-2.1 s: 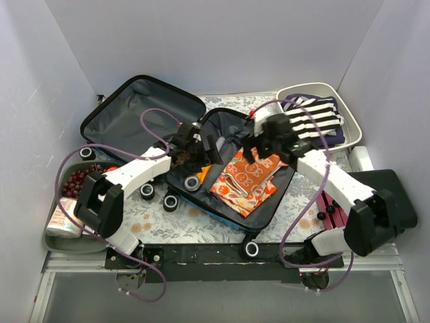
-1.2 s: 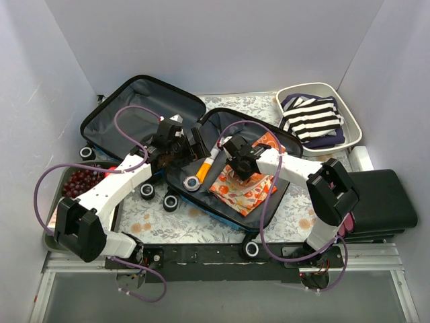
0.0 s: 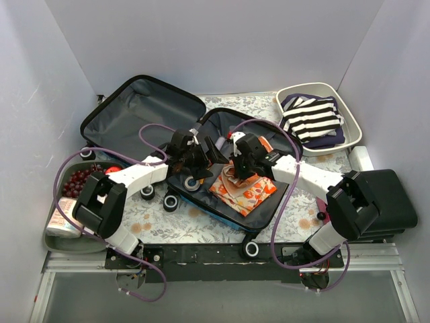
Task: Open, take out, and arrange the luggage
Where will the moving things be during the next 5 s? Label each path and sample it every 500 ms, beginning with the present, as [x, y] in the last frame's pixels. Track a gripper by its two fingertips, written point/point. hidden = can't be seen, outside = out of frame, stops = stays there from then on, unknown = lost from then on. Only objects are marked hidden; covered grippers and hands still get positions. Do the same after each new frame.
orange bunny-print towel: [247, 166] [243, 172] [241, 173] [241, 169] [239, 169] [238, 169] [238, 169] [237, 169] [235, 170] [236, 168] [238, 164]
robot's left gripper: [213, 174]/[229, 162] [219, 174]/[228, 165] [223, 172]/[223, 172] [215, 167]/[216, 166] [213, 168]/[214, 167] [213, 168]/[214, 167] [213, 169]/[214, 169] [212, 170]/[213, 170] [212, 170]/[213, 170] [212, 169]/[213, 169] [217, 164]/[218, 163]
robot's right gripper: [236, 174]/[236, 174] [230, 178]/[231, 178] [231, 175]/[245, 168] [250, 156]/[266, 149] [247, 160]/[259, 153] [242, 158]/[253, 149] [240, 154]/[251, 145] [237, 157]/[248, 146] [235, 162]/[246, 150] [243, 155]/[245, 154] [250, 143]/[250, 143]

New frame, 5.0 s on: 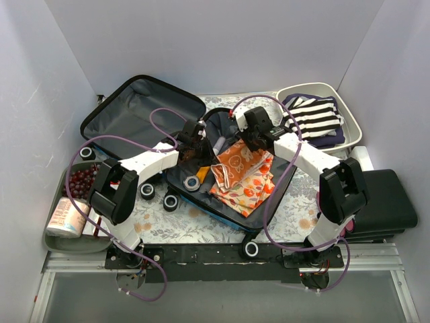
orange bunny-print towel: [239, 164] [247, 156] [278, 126] [295, 120] [306, 117] [311, 114] [314, 113] stops
robot's left gripper: [218, 164]/[219, 163] [225, 155]/[232, 152] [216, 159]/[235, 152] [200, 157]/[221, 150] [194, 160]/[216, 154] [193, 162]/[215, 156] [195, 162]/[217, 156] [201, 160]/[222, 153] [205, 164]/[225, 157] [202, 165]/[222, 159] [196, 168]/[217, 162]
robot's right gripper: [251, 143]/[251, 143] [269, 133]/[269, 133] [291, 113]/[291, 113] [309, 109]/[309, 109] [317, 105]/[317, 105] [331, 102]/[331, 102] [325, 105]/[336, 99] [322, 106]/[340, 104] [303, 106]/[325, 108] [262, 122]/[282, 115] [252, 162]/[264, 150]

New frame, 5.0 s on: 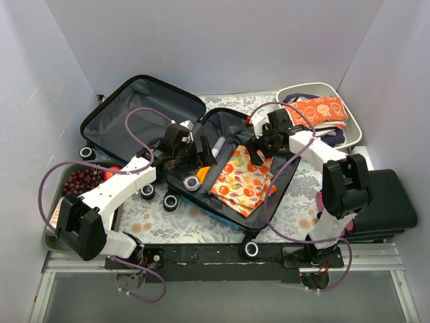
folded floral cloth: [244, 182] [242, 186] [241, 188] [244, 183] [249, 169] [257, 160] [269, 140] [278, 124] [292, 113] [304, 109] [310, 109]
robot's right gripper: [251, 163]/[264, 151] [252, 175]/[262, 165] [252, 182]/[262, 176] [257, 184]/[257, 184] [263, 159]/[263, 159] [272, 150]/[272, 150] [285, 131]/[285, 131] [295, 116]/[295, 116] [311, 107]/[311, 107] [319, 106]/[319, 106] [332, 102]/[332, 102]

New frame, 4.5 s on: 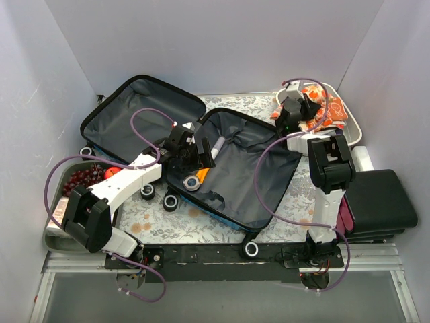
folded floral cloth: [304, 109] [311, 109] stops
black drawer cabinet: [372, 204] [372, 204] [372, 204] [372, 204] [372, 204] [372, 204] [372, 204] [372, 204] [372, 204] [371, 202] [364, 192]
pink drawer with black knob: [345, 201] [345, 201] [345, 201] [345, 201] [345, 201] [345, 201] [345, 201] [345, 201] [345, 201] [344, 197] [337, 177]
robot's left gripper: [192, 169]/[214, 165] [193, 170]/[215, 165] [193, 169]/[215, 164] [194, 167]/[216, 163] [195, 164]/[217, 159] [194, 152]/[216, 147] [201, 155]/[222, 151] [210, 156]/[230, 155] [210, 157]/[230, 157] stops
robot's right gripper: [321, 105]/[321, 105] [330, 102]/[333, 102] [317, 102]/[334, 103] [298, 105]/[316, 106] [283, 107]/[304, 110] [256, 118]/[278, 117] [286, 153]/[311, 158] [305, 185]/[331, 195] [308, 197]/[332, 210] [314, 194]/[338, 207] [310, 168]/[332, 178]

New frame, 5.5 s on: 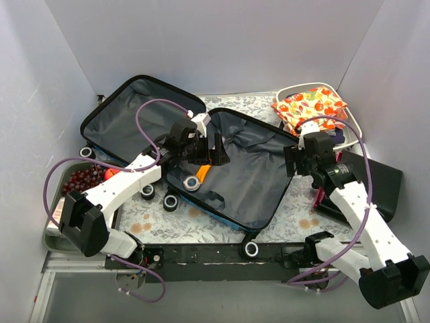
small lavender bottle: [217, 147] [217, 147] [217, 147] [217, 147] [217, 147] [217, 147] [217, 147] [216, 147] [215, 147] [218, 140] [232, 125]
pink drawer with black knob: [334, 174] [334, 174] [334, 174] [334, 174] [323, 174] stops
robot's left gripper: [209, 159]/[230, 160] [211, 160]/[231, 162] [209, 160]/[230, 162] [208, 159]/[229, 161] [207, 158]/[228, 160] [207, 153]/[228, 155] [206, 146]/[223, 146] [208, 149]/[217, 150] [209, 153]/[215, 154] [214, 145]/[221, 145] [230, 129]/[236, 129]
robot's right gripper: [290, 166]/[312, 161] [302, 174]/[317, 156] [319, 176]/[331, 161] [321, 173]/[325, 167] [304, 171]/[307, 164] [290, 155]/[305, 135] [271, 135]/[296, 128] [274, 135]/[298, 132] [276, 139]/[301, 138] [270, 138]/[291, 138] [260, 129]/[276, 133]

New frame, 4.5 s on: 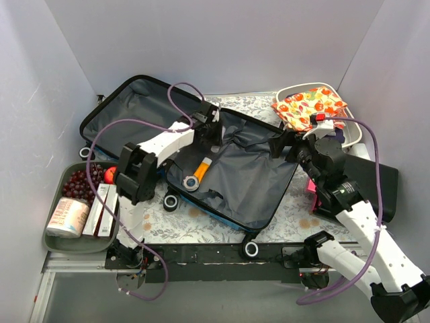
small lavender bottle: [218, 139] [233, 124] [249, 140] [259, 142] [290, 148] [325, 166] [324, 172] [319, 176] [312, 175] [311, 177] [311, 180]
robot's left gripper: [214, 144]/[221, 145] [230, 130]/[236, 130] [246, 146]/[251, 147] [247, 148]/[262, 152] [227, 144]/[248, 148] [218, 147]/[240, 151] [218, 148]/[240, 152] stops
robot's right gripper: [269, 138]/[291, 138] [260, 129]/[276, 133] [249, 131]/[262, 138] [248, 131]/[252, 133] [292, 133]/[300, 138] [334, 153]/[343, 157] [325, 163]/[334, 166] [324, 160]/[338, 165] [304, 152]/[317, 152] [288, 161]/[297, 156] [297, 171]/[304, 164]

